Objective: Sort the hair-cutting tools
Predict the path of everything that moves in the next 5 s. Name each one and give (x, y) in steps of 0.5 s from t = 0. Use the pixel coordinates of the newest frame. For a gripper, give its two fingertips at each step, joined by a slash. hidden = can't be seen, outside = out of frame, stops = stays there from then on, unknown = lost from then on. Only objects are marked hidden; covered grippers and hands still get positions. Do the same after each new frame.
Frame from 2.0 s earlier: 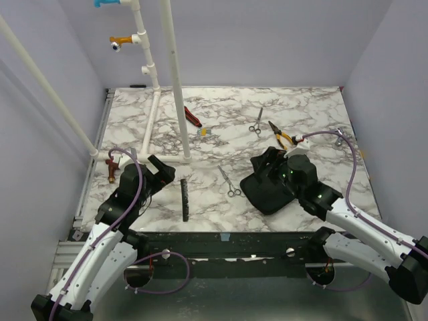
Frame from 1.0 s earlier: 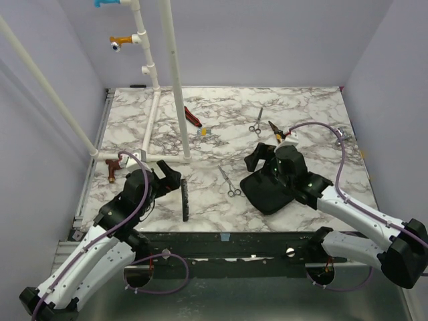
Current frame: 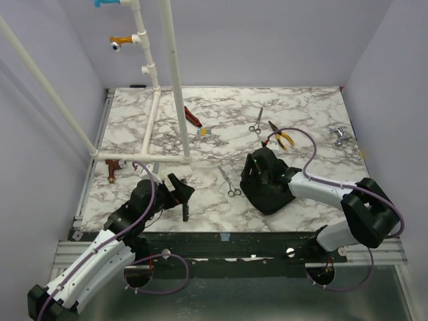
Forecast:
robot's left gripper: (176, 194)/(193, 189) (170, 200)/(186, 193) (173, 207)/(187, 203) (180, 207)/(191, 205) (193, 212)/(200, 212) (204, 223)/(209, 223) (201, 232)/(208, 233) (196, 233)/(210, 235) (193, 236)/(210, 238) stops
robot's right gripper: (243, 174)/(257, 176) (239, 174)/(253, 175) (243, 175)/(258, 175) (246, 179)/(261, 179) (247, 181)/(262, 181) (248, 182)/(262, 182) (250, 184)/(264, 184) (250, 186)/(266, 186) (248, 180)/(265, 180) (249, 183)/(267, 184) (250, 184)/(268, 184)

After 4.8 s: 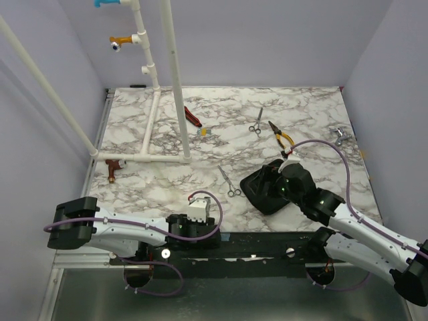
black zip tool case: (269, 187) (269, 187) (269, 187) (269, 187) (269, 187) (269, 187) (269, 187) (269, 187) (269, 187) (259, 184) (249, 187)
robot's left gripper: (193, 237)/(210, 240) (200, 238)/(214, 240) (202, 238)/(213, 240) (203, 238)/(214, 239) (204, 237)/(211, 238) (202, 237)/(206, 238) (197, 225)/(202, 225) (204, 215)/(209, 216) (207, 212)/(211, 213) (205, 213)/(209, 215) (203, 216)/(207, 218)
robot's right gripper: (249, 183)/(267, 183) (251, 185)/(269, 185) (252, 185)/(269, 186) (252, 186)/(270, 186) (252, 186)/(270, 187) (252, 186)/(270, 187) (264, 181)/(283, 187) (278, 176)/(297, 188) (280, 198)/(297, 212) (266, 193)/(274, 197) (258, 200)/(262, 201)

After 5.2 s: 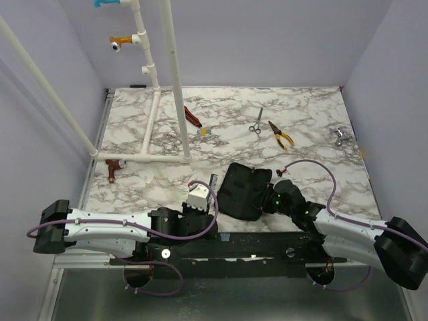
robot's left gripper: (201, 217)/(206, 219) (199, 218)/(203, 219) (215, 223)/(219, 225) (228, 227)/(232, 230) (232, 231)/(235, 233) (230, 230)/(233, 232) (233, 227)/(237, 229) (232, 223)/(236, 225) (237, 219)/(241, 221) (240, 213)/(244, 214) (243, 209)/(247, 211)
robot's right gripper: (251, 201)/(254, 202) (251, 189)/(265, 193) (263, 196)/(271, 199) (264, 198)/(269, 200) (265, 199)/(265, 199) (263, 199)/(263, 199) stops

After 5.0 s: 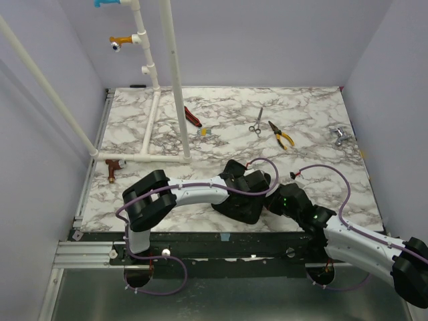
silver thinning scissors: (257, 122) (257, 122) (257, 122) (257, 122) (257, 122) hidden (257, 122) (257, 122) (257, 122) (257, 131) (258, 142)
robot's left gripper: (242, 209)/(247, 211) (239, 207)/(250, 212) (226, 192)/(243, 197) (206, 195)/(223, 196) (218, 197)/(231, 198) (222, 198)/(233, 200) (220, 196)/(232, 198) stops
robot's right gripper: (262, 201)/(262, 201) (262, 202)/(267, 205) (260, 190)/(272, 196) (258, 184)/(271, 188) (258, 154)/(272, 160) (252, 120)/(262, 124) (254, 118)/(262, 121) (256, 120)/(262, 122) (259, 120)/(261, 121) (260, 121)/(261, 121) (268, 116)/(268, 116)

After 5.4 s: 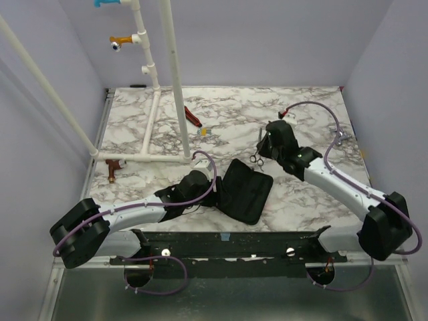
silver thinning scissors: (258, 150) (261, 185) (251, 199) (242, 208) (238, 212) (234, 216) (233, 218) (232, 216) (231, 213) (230, 209) (229, 208)
robot's left gripper: (218, 196)/(230, 197) (219, 196)/(231, 197) (217, 197)/(227, 197) (214, 200)/(220, 200) (222, 203)/(223, 203) (224, 205)/(225, 205) (224, 205)/(225, 205) (225, 206)/(226, 206) stops
robot's right gripper: (260, 146)/(261, 146) (263, 184)/(263, 184) (249, 194)/(250, 194) (242, 203)/(242, 204) (236, 210)/(237, 210) (232, 211)/(232, 211) (233, 213)/(234, 213) (230, 209)/(231, 210) (229, 202)/(229, 202) (226, 196)/(232, 197) (229, 209)/(236, 209)

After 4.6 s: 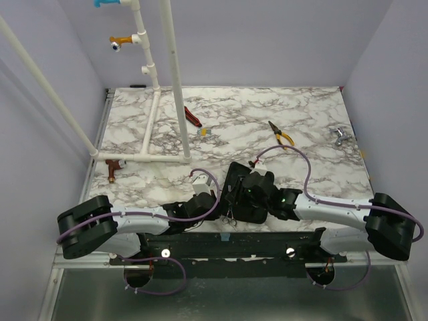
robot's left gripper: (223, 208)/(224, 208) (224, 208)/(224, 208) (223, 209)/(224, 209) (223, 209)/(224, 209) (219, 209)/(225, 209) (209, 207)/(218, 207) (216, 192)/(223, 193) (218, 194)/(220, 195) (219, 199)/(219, 199) stops
robot's right gripper: (227, 197)/(234, 197) (230, 210)/(236, 210) (231, 209)/(231, 209) (230, 207)/(230, 207) (229, 203)/(230, 203) (230, 199)/(235, 200) (235, 200)/(239, 201) (237, 204)/(242, 204) (234, 211)/(239, 210) (238, 215)/(240, 214) (238, 212)/(238, 212)

